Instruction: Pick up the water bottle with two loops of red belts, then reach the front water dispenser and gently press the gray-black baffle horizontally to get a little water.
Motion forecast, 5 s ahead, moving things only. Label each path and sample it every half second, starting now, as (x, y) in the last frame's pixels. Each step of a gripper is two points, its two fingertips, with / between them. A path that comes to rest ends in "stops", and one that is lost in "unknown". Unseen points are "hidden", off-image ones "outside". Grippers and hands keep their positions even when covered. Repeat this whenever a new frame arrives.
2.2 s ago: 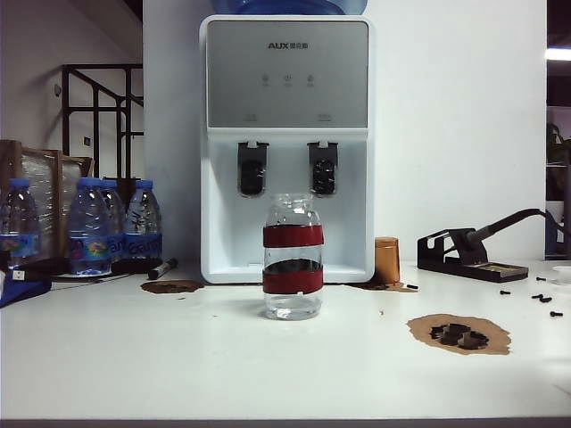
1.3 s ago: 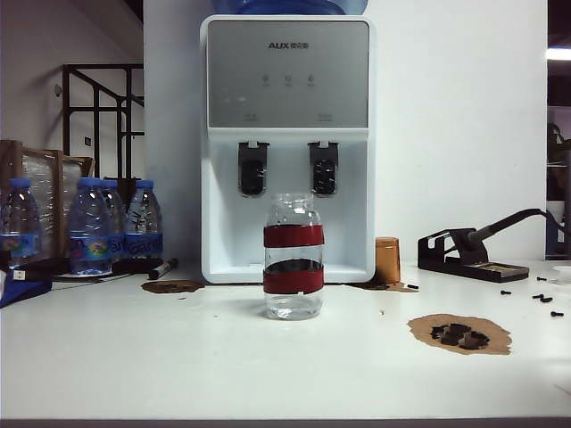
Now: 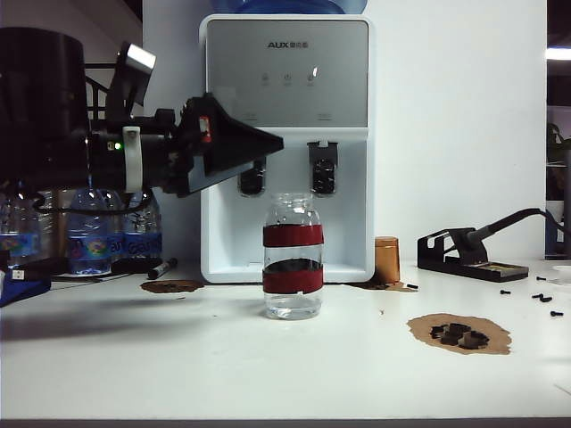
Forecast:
clear bottle with two red bands: (293, 258) (293, 258) (293, 258) (289, 256) (276, 247) (261, 224) (250, 202) (250, 203) (249, 200) (246, 191) (236, 188)
robot's left gripper: (255, 164)/(284, 142) (268, 195)/(306, 186) (279, 224)/(318, 222) (285, 266)/(327, 273) (264, 265)/(299, 271) (245, 230)/(280, 233) (235, 217)/(268, 219) (234, 218)/(268, 221) (235, 218)/(269, 221) (234, 202)/(268, 204) (224, 217)/(259, 217)

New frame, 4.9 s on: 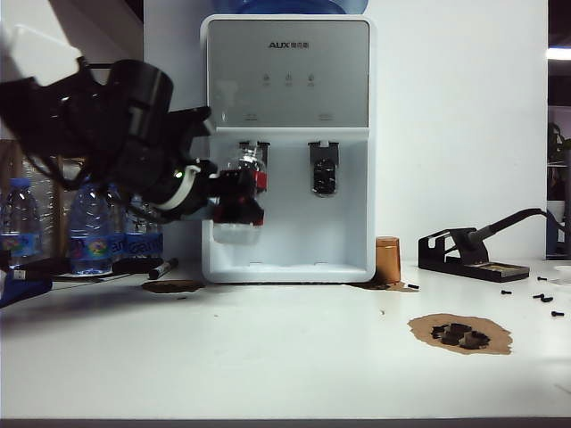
clear bottle with two red bands: (241, 196) (236, 164) (300, 183) (302, 249) (300, 266) (290, 270) stops
robot's left gripper: (230, 214)/(264, 214) (228, 182)/(263, 175) (293, 198)/(340, 191) (289, 267)/(337, 275) (283, 289)/(332, 301) (267, 278)/(336, 297) (261, 297)/(326, 322) (128, 268)/(144, 273) outside outside outside

